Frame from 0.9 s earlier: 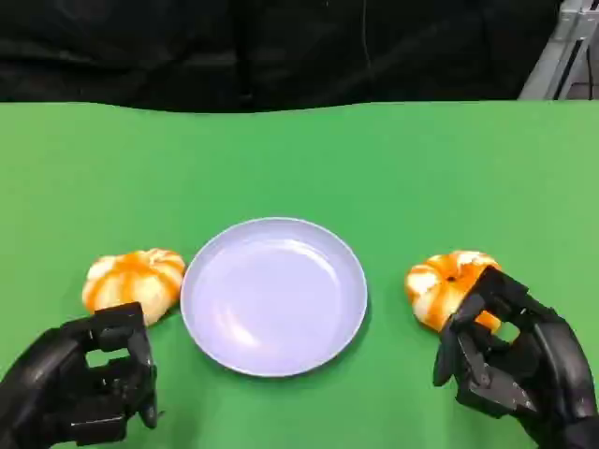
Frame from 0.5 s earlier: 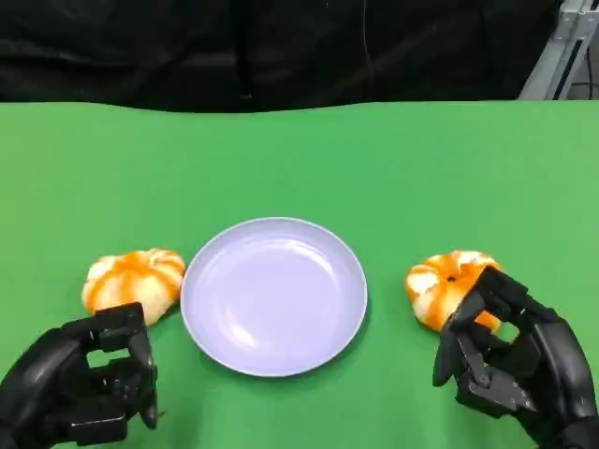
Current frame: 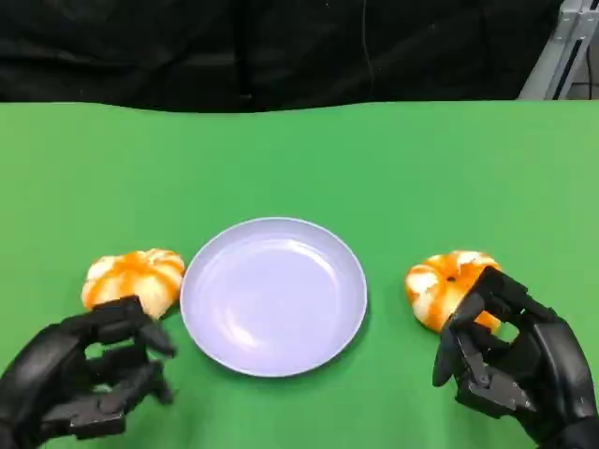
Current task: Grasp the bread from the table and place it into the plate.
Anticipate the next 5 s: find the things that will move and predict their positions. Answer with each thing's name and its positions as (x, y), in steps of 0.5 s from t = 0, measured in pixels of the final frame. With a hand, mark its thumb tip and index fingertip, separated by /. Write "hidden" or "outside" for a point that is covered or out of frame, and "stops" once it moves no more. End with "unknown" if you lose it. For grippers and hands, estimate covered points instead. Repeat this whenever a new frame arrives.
orange-striped bread roll: (134, 288) (134, 288) (134, 288) (135, 288) (136, 287) (140, 273) (144, 254) (188, 255) (258, 268) (286, 316) (289, 319)
left robot hand: (159, 367)/(175, 353) (166, 361)/(164, 257) (148, 342)/(162, 248) (144, 331)/(162, 248) (149, 324)/(162, 255) (151, 308)/(162, 246) (153, 290)/(162, 233) (193, 291)/(206, 237) (258, 305)/(279, 253) (255, 343)/(301, 258) (278, 335)/(297, 238)

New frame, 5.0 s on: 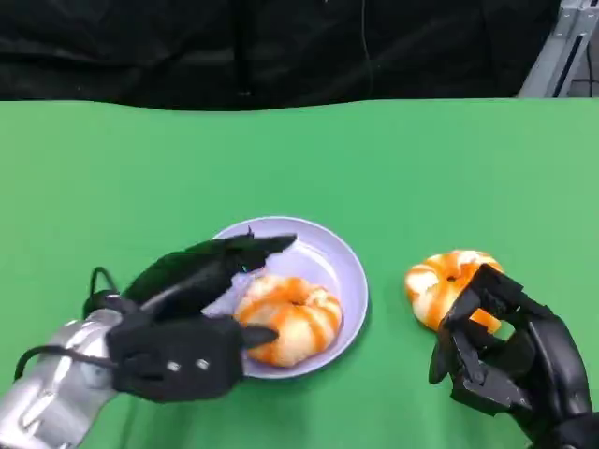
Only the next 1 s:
left robot hand: (278, 335)/(297, 238) (190, 320)/(215, 322) (155, 371)/(161, 370)

